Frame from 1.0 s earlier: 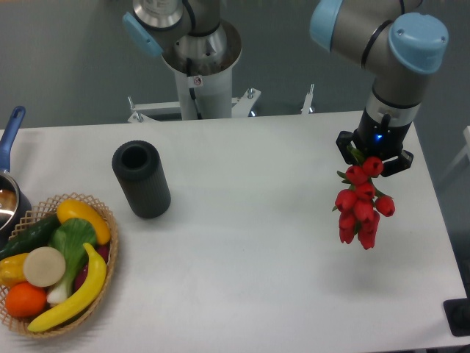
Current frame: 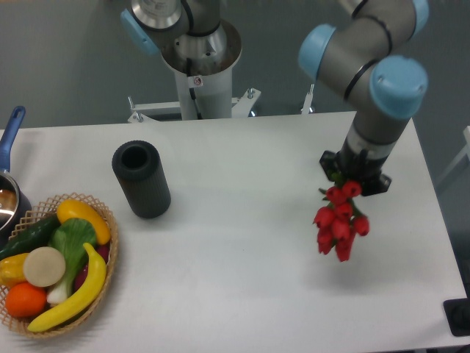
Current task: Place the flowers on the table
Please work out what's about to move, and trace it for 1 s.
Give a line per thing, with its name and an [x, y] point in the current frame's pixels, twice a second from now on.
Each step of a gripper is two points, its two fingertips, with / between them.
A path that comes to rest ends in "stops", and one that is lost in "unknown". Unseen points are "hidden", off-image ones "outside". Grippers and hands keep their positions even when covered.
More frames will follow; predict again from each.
red tulip bouquet: [341, 216] [317, 227] [299, 238]
black robot gripper: [346, 185]/[355, 187] [325, 198]/[334, 201] [307, 204]/[324, 210]

